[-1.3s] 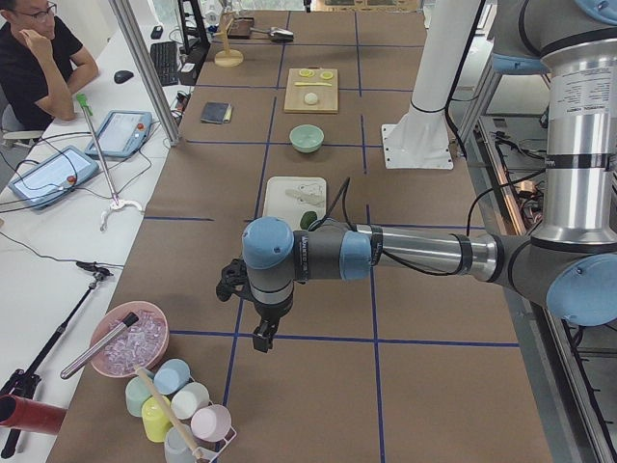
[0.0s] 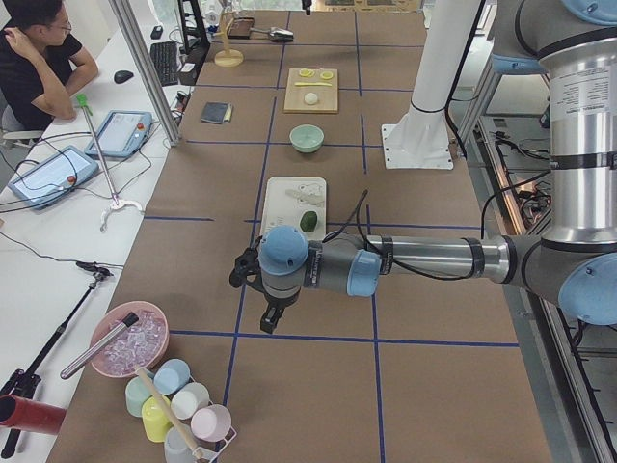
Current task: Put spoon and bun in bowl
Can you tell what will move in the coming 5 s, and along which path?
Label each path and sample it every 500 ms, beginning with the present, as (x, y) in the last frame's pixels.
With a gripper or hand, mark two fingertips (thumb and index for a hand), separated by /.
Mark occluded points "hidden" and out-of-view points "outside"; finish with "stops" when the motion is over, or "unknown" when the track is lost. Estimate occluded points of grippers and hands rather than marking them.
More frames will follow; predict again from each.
white spoon: (304, 197) (304, 197) (304, 197) (304, 197) (304, 197) (304, 197) (304, 197) (302, 187) (298, 151) (297, 136) (296, 124)
human hand on the left: (14, 35)/(8, 29) (14, 38)/(6, 34) (14, 41)/(5, 38) (14, 44)/(4, 43) (14, 45)/(3, 44) (13, 45)/(2, 44) (13, 46)/(1, 47) (13, 47)/(2, 51) (10, 46)/(0, 52) (7, 48)/(0, 55) (5, 49)/(0, 58)
robot's left gripper: (273, 325)/(289, 293) (274, 270)/(289, 244) (284, 213)/(295, 191) (286, 195)/(296, 177) (294, 198)/(303, 182) (295, 201)/(303, 188) (296, 201)/(302, 191) (297, 191)/(299, 188) (293, 155)/(295, 152) (294, 125)/(295, 122) (293, 126)/(294, 124)
robot's right gripper: (309, 15)/(306, 10) (308, 22)/(304, 17) (305, 28)/(302, 23) (304, 28)/(301, 24) (304, 29)/(301, 24) (304, 29)/(301, 24) (304, 29)/(301, 25) (304, 29)/(301, 25) (304, 29)/(301, 25) (304, 30)/(301, 26) (304, 38)/(301, 34)

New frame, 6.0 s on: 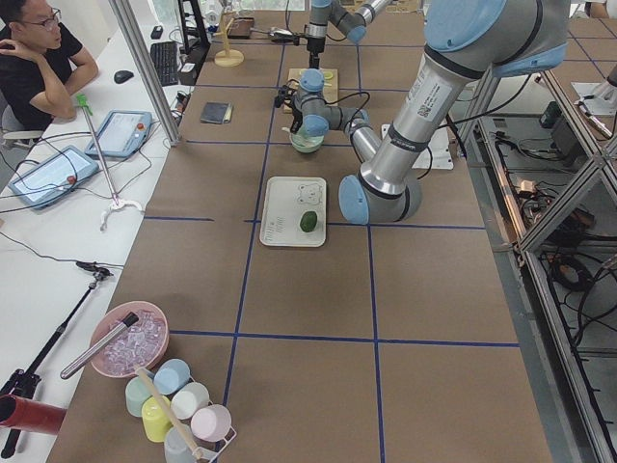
human hand on the left: (10, 46)/(0, 51) (23, 45)/(14, 48) (48, 56)/(43, 53) (65, 67)/(65, 58) stops
robot's left gripper: (295, 132)/(299, 126) (283, 130)/(292, 113) (282, 130)/(291, 112) (282, 133)/(291, 115) (282, 134)/(291, 116) (281, 132)/(291, 114) (269, 137)/(281, 118) (263, 154)/(277, 137) (262, 155)/(276, 138) (263, 157)/(277, 139) (250, 189)/(267, 174)
robot's right gripper: (313, 82)/(311, 76) (315, 95)/(314, 86) (318, 100)/(317, 89) (317, 101)/(316, 94) (315, 99)/(314, 94) (312, 96)/(312, 95) (311, 102)/(310, 101) (316, 118)/(315, 117) (316, 127)/(316, 126) (313, 127)/(314, 119) (303, 90)/(305, 82)

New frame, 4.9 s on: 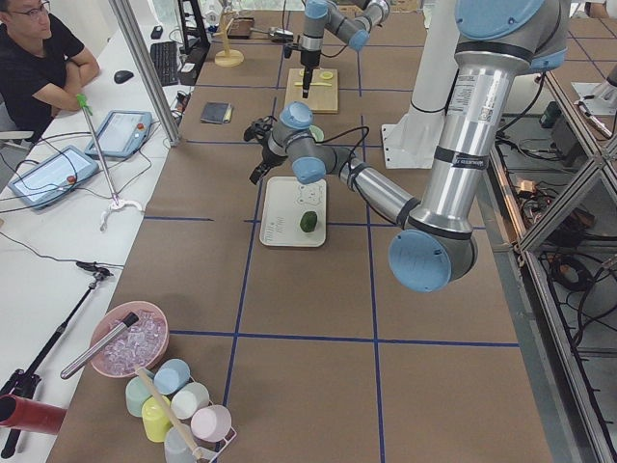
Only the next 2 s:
robot's left gripper: (255, 182)/(271, 167) (232, 223)/(253, 206) (209, 277)/(234, 257) (225, 312)/(246, 283) (242, 323)/(261, 293)
robot's right gripper: (306, 98)/(307, 90) (294, 62)/(293, 53) (295, 33)/(293, 25) (303, 20)/(300, 12) (303, 16)/(299, 7)

